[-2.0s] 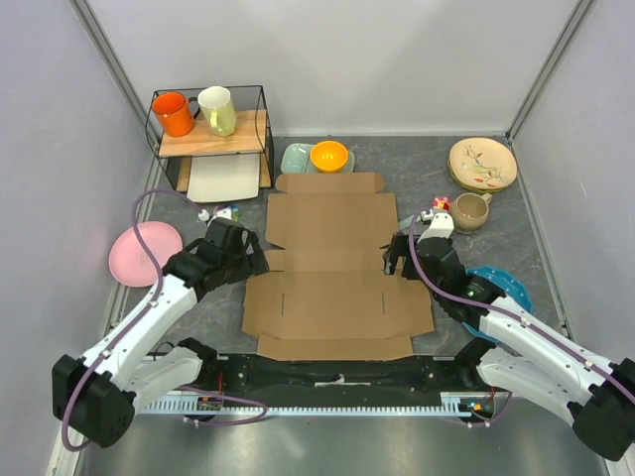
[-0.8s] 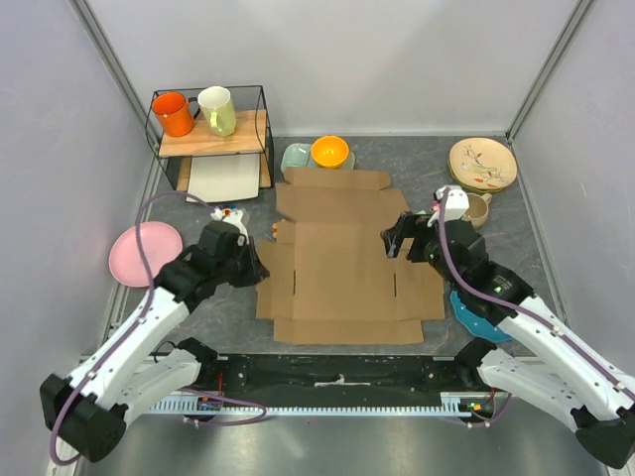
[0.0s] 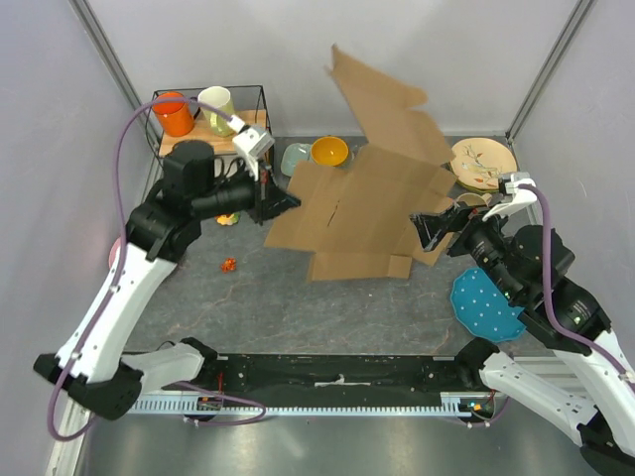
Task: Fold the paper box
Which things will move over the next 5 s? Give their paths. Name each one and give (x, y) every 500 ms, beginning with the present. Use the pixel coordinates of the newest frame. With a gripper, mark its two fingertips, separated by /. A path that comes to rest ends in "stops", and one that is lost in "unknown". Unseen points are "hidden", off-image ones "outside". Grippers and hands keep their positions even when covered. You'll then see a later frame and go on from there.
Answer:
brown cardboard box: (371, 186) (389, 220) (383, 225) (380, 231) (379, 232) (379, 232) (378, 229) (356, 217) (400, 204) (436, 212) (395, 230)
robot's left gripper: (300, 201)/(300, 201) (317, 184)/(318, 184) (269, 186)/(297, 178) (317, 300)/(341, 283) (335, 306)/(350, 287) (345, 295)/(347, 291) (344, 273)/(344, 273) (327, 239)/(327, 239) (365, 219)/(365, 219) (355, 231)/(355, 231) (319, 216)/(326, 214)
robot's right gripper: (412, 212)/(445, 209) (414, 226)/(447, 220) (408, 230)/(442, 224) (396, 239)/(429, 233) (398, 241)/(431, 236) (398, 243)/(430, 237) (405, 238)/(439, 232) (419, 225)/(454, 217) (433, 228)/(465, 214) (436, 255)/(459, 230) (413, 261)/(438, 238)

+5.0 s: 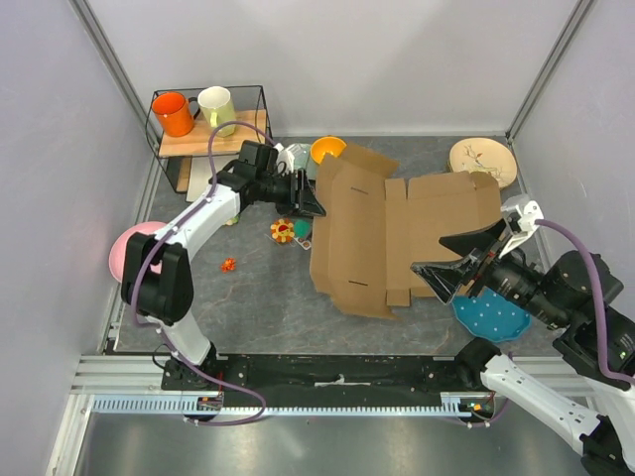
brown cardboard box: (394, 231) (387, 240) (387, 240) (387, 239) (383, 226) (379, 212) (388, 188) (401, 198) (399, 194) (358, 218) (357, 219)
robot's left gripper: (317, 216)/(325, 214) (273, 258)/(296, 242) (312, 334)/(334, 314) (338, 319)/(342, 313) (334, 289)/(334, 289) (326, 210)/(326, 210) (334, 227)/(334, 227) (333, 235)/(333, 235) (320, 202)/(324, 202) (256, 203)/(283, 198) (320, 284)/(344, 281)
robot's right gripper: (413, 261)/(437, 238) (400, 263)/(425, 242) (394, 263)/(419, 244) (397, 266)/(421, 247) (400, 255)/(426, 235) (408, 238)/(434, 216) (461, 234)/(486, 205) (437, 238)/(462, 213) (400, 247)/(426, 226) (392, 245)/(418, 226) (383, 246)/(409, 229)

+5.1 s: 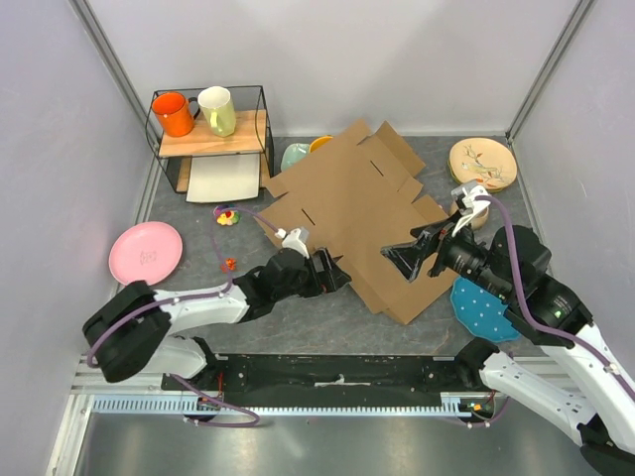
brown cardboard box: (357, 219) (357, 219) (357, 242) (354, 299) (352, 301) (352, 301) (354, 301) (363, 297) (358, 282) (340, 311) (343, 309)
robot's left gripper: (326, 282)/(349, 278) (363, 286)/(366, 285) (345, 291)/(345, 291) (304, 352)/(313, 353) (269, 300)/(295, 294) (237, 299)/(261, 281) (257, 279)/(276, 264) (288, 265)/(288, 265) (298, 226)/(298, 226) (289, 254)/(289, 254) (292, 251)/(292, 251)
robot's right gripper: (382, 247)/(408, 230) (384, 250)/(410, 235) (391, 252)/(416, 236) (393, 264)/(417, 246) (389, 266)/(413, 249) (374, 261)/(398, 246) (368, 258)/(391, 242) (368, 255)/(392, 241) (378, 244)/(406, 232) (379, 238)/(410, 227) (363, 227)/(394, 213)

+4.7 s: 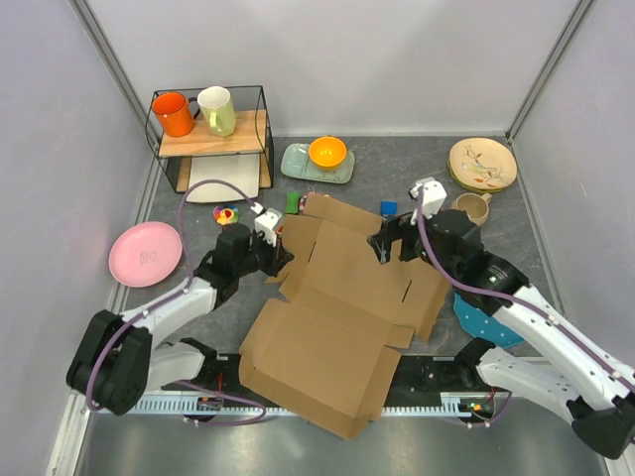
brown cardboard box: (342, 311) (343, 307) (342, 306) (341, 304) (336, 302) (327, 293) (321, 285) (328, 288) (329, 289) (329, 293) (328, 295)
robot's left gripper: (292, 254)/(292, 254) (293, 253)/(293, 253) (289, 249)/(289, 249) (289, 250)/(289, 250) (271, 244)/(287, 248) (253, 223)/(277, 227) (261, 190)/(288, 199) (283, 174)/(306, 189) (305, 179)/(319, 194) (319, 206)/(326, 214) (334, 215)/(340, 221)
robot's right gripper: (371, 237)/(401, 226) (360, 211)/(391, 195) (346, 217)/(374, 200) (347, 219)/(358, 210) (349, 216)/(353, 213) (348, 208)/(348, 208) (356, 215)/(356, 215) (361, 225)/(361, 225) stops

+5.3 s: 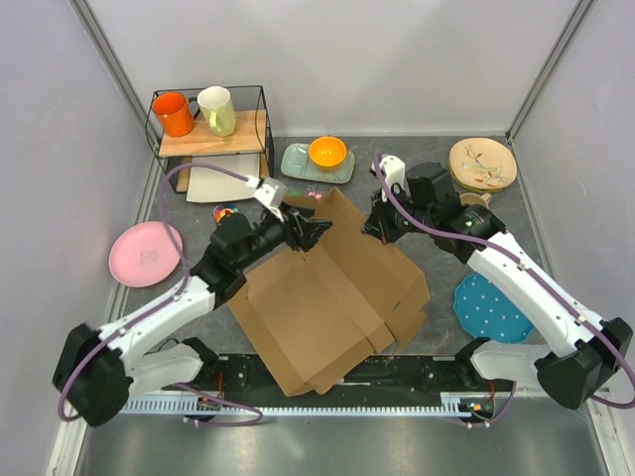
brown cardboard box: (328, 295) (331, 295) (334, 289) (337, 283) (339, 282) (333, 310) (337, 320) (344, 320) (344, 323) stops
robot's left gripper: (316, 209)/(330, 219) (258, 214)/(285, 218) (274, 217)/(297, 221) (301, 223)/(301, 223) (296, 231)/(296, 231) (303, 249)/(303, 249) (298, 258)/(298, 258) (306, 261)/(306, 261) (300, 259)/(308, 261) (285, 256)/(297, 259) (290, 258)/(302, 259)
robot's right gripper: (363, 229)/(363, 229) (365, 232)/(365, 232) (367, 233)/(367, 233) (375, 223)/(375, 223) (374, 215)/(374, 215) (372, 236)/(372, 236) (375, 249)/(375, 249) (373, 251)/(373, 251) (375, 258)/(375, 258) (373, 261)/(373, 261) (369, 263)/(369, 263)

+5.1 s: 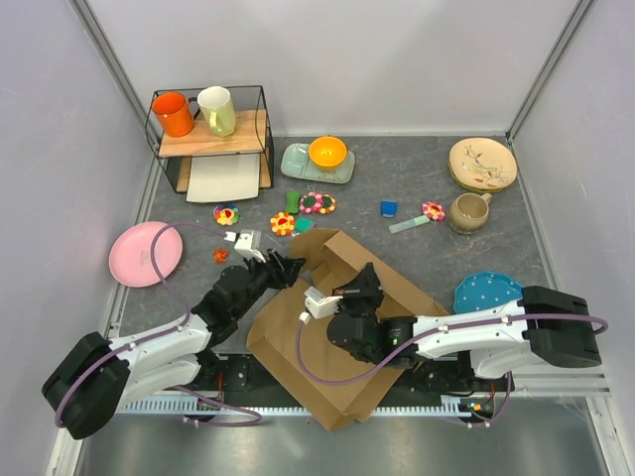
brown cardboard box: (342, 326) (342, 328) (342, 331) (342, 332) (342, 332) (343, 335) (343, 336) (343, 337) stops
robot's left gripper: (291, 256)/(303, 258) (303, 260)/(303, 260) (313, 272)/(317, 273) (290, 268)/(300, 272) (267, 263)/(281, 261) (298, 255)/(312, 259) (303, 266)/(316, 273) (313, 260)/(326, 271) (317, 249)/(336, 263) (330, 249)/(337, 255) (333, 254)/(333, 254)

